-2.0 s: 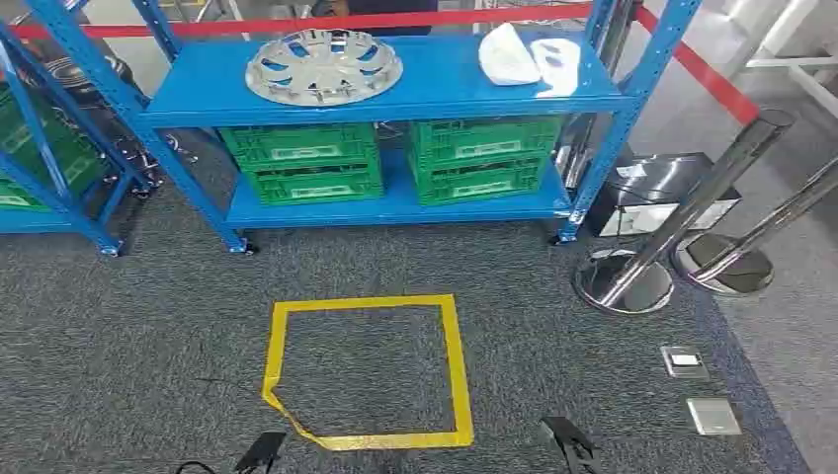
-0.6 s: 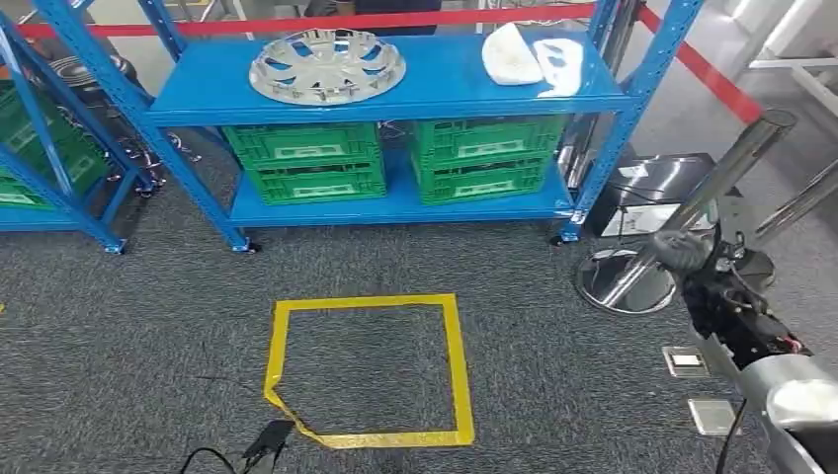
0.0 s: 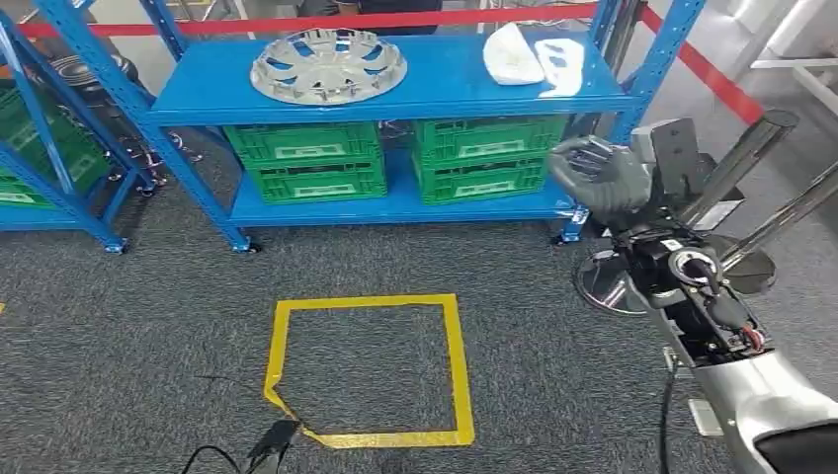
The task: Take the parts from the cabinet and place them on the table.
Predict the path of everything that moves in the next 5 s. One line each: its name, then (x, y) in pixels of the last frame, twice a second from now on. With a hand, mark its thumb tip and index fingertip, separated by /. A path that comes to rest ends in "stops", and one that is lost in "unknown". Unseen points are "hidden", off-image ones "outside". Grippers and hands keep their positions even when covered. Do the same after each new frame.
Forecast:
right robot hand: (553, 153)/(567, 144) (546, 167)/(560, 158) (539, 181)/(553, 172) (537, 192)/(549, 183) (546, 191)/(557, 182) (544, 193)/(560, 175) (528, 206)/(570, 152) (519, 215)/(601, 144) (540, 211)/(630, 147) (557, 207)/(654, 151) (556, 208)/(652, 151)

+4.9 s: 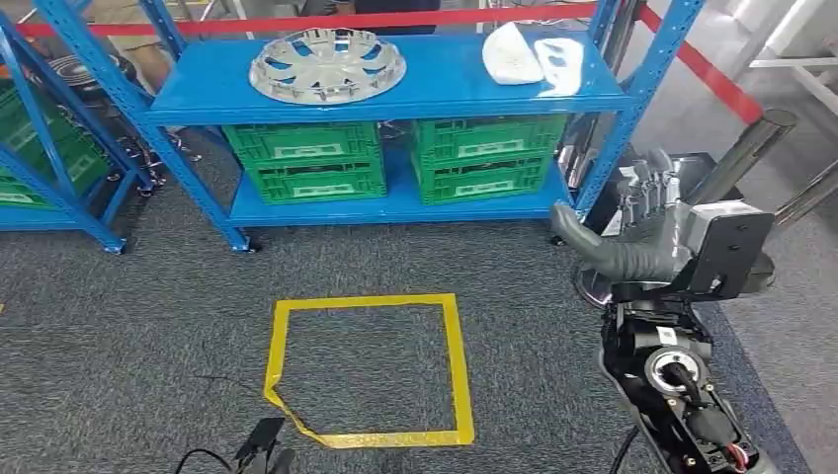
right robot hand: (558, 207)/(656, 152) (547, 212)/(636, 149) (544, 214)/(633, 151) (541, 216)/(629, 153) stops

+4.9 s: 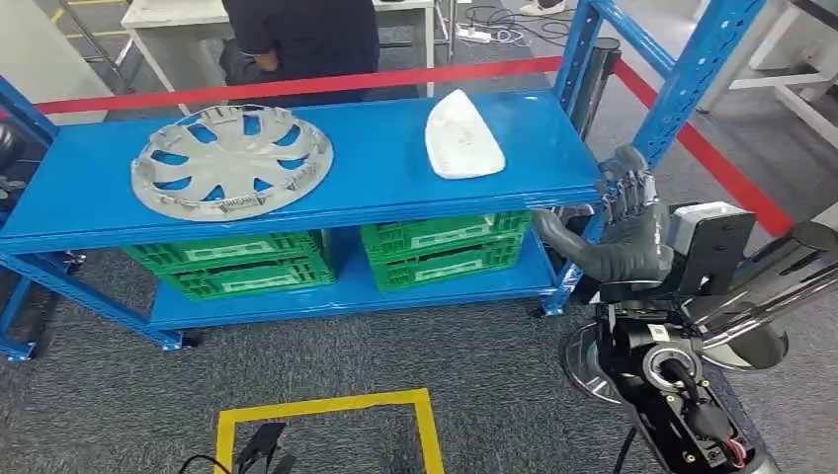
right robot hand: (537, 213)/(626, 148) (536, 213)/(626, 148) (536, 213)/(625, 148) (534, 213)/(621, 149) (534, 213)/(619, 149) (538, 217)/(623, 149) (526, 216)/(610, 147) (528, 216)/(611, 148) (529, 215)/(611, 148) (520, 216)/(600, 149) (518, 217)/(596, 149)

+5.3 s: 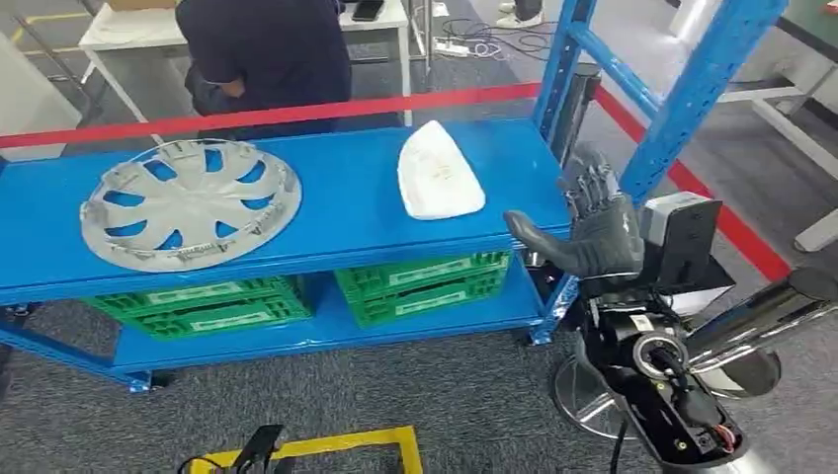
right robot hand: (508, 215)/(584, 145) (517, 217)/(592, 148) (514, 217)/(587, 148) (517, 218)/(590, 149) (520, 218)/(594, 150) (514, 218)/(587, 149) (504, 210)/(575, 149) (487, 191)/(552, 142) (486, 189)/(544, 137) (488, 204)/(534, 147) (491, 213)/(527, 153)
left robot hand: (287, 461)/(275, 441) (293, 458)/(283, 438) (291, 458)/(282, 438) (291, 458)/(282, 438) (292, 458)/(281, 439) (288, 458)/(275, 441) (290, 454)/(275, 438) (291, 447)/(276, 431) (290, 444)/(278, 426) (292, 441)/(284, 420) (294, 439)/(288, 417)

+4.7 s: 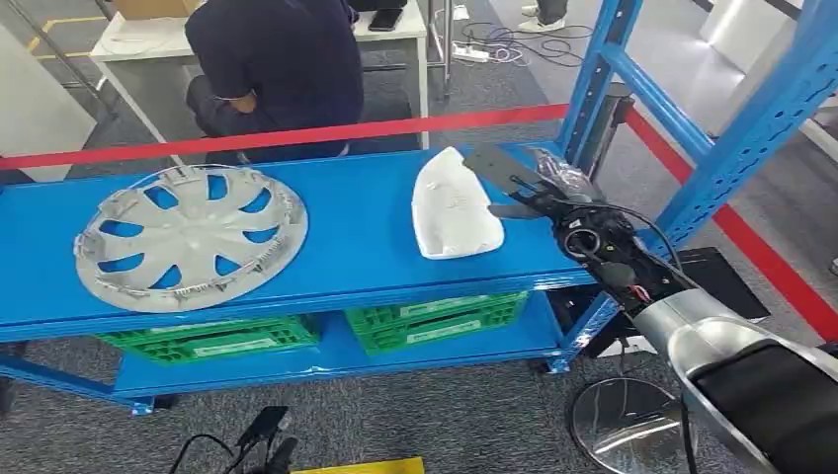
right robot hand: (490, 208)/(529, 149) (492, 216)/(526, 156) (478, 234)/(501, 170) (469, 239)/(483, 175) (447, 241)/(456, 178) (440, 203)/(458, 136) (444, 192)/(470, 126) (449, 190)/(482, 127) (450, 205)/(487, 145) (449, 245)/(481, 189) (460, 263)/(487, 209)
left robot hand: (293, 439)/(287, 418) (295, 439)/(288, 416) (302, 436)/(297, 415) stops

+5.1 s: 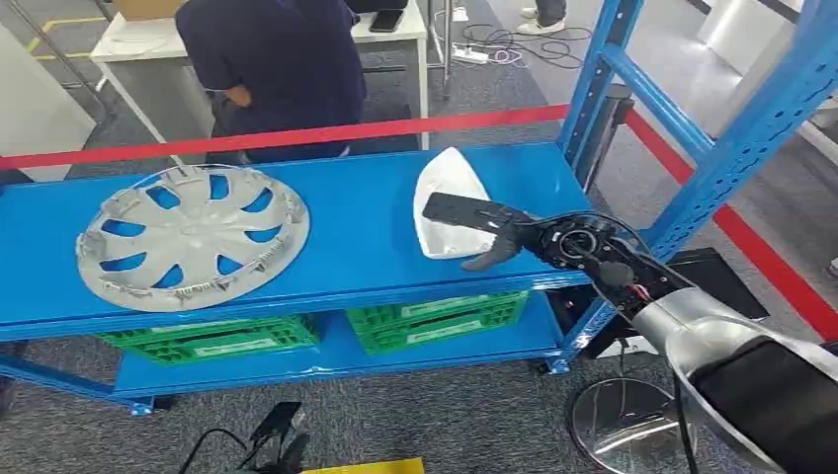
right robot hand: (462, 266)/(488, 212) (462, 271)/(486, 217) (469, 277)/(483, 223) (474, 281)/(477, 226) (472, 280)/(466, 224) (470, 277)/(461, 219) (468, 276)/(460, 216) (455, 279)/(448, 219) (442, 281)/(435, 222) (441, 283)/(434, 224) (450, 290)/(442, 231)

